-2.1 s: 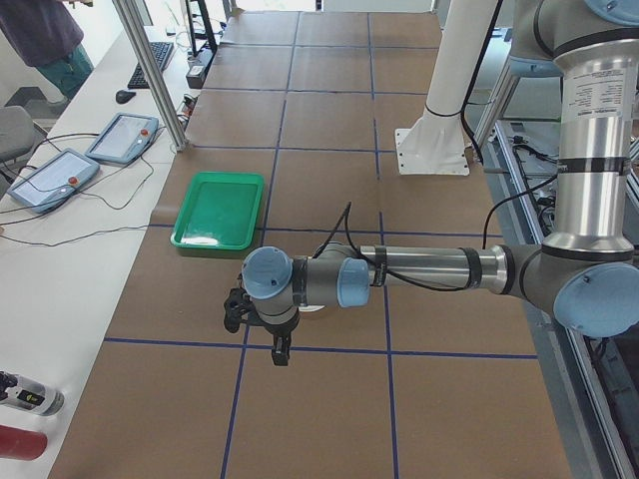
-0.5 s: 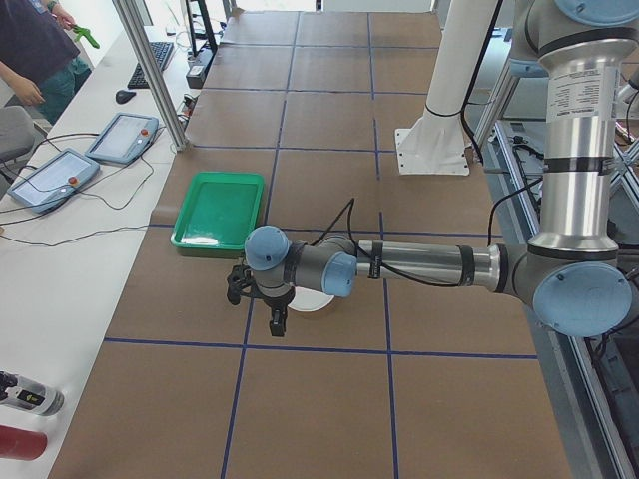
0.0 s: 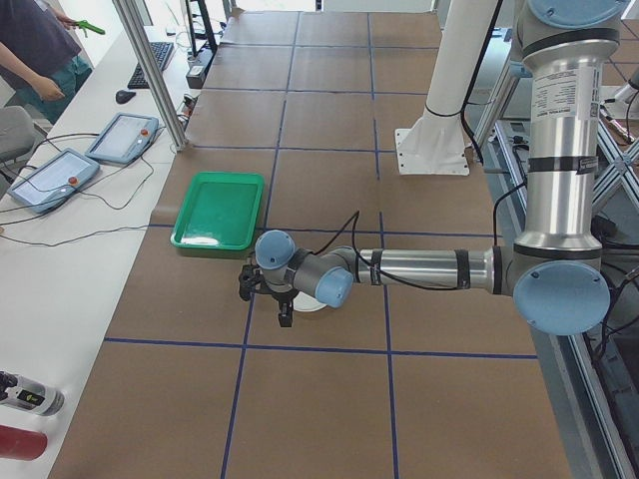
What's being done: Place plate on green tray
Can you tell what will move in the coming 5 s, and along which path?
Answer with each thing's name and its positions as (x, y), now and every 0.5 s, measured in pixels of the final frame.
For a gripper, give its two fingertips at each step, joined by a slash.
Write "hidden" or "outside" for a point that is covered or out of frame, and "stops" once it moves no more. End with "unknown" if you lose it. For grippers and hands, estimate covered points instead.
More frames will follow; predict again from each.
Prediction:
white plate with yellow utensil: (308, 284) (308, 284) (308, 284) (308, 284) (310, 281) (315, 273) (320, 265) (307, 246) (270, 220) (233, 209) (226, 209)
black robot gripper: (282, 325)/(291, 326) (294, 323)/(303, 324) (297, 324)/(306, 325) (298, 326)/(307, 327) (300, 325)/(309, 326) (304, 321)/(313, 322) (308, 316)/(317, 317) (293, 297)/(302, 298) (254, 263)/(263, 265) (217, 238)/(225, 240) (221, 234)/(229, 235)

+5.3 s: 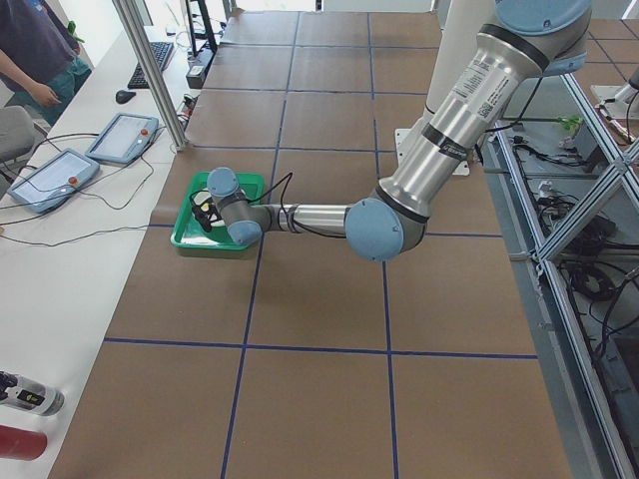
black robot gripper: (225, 232)/(233, 233) (227, 233)/(235, 234) (230, 235)/(238, 236) (234, 240)/(242, 241) (238, 245)/(247, 246) (240, 271)/(250, 272) (241, 311)/(252, 312) (253, 338)/(264, 339) (269, 360)/(280, 361) stops

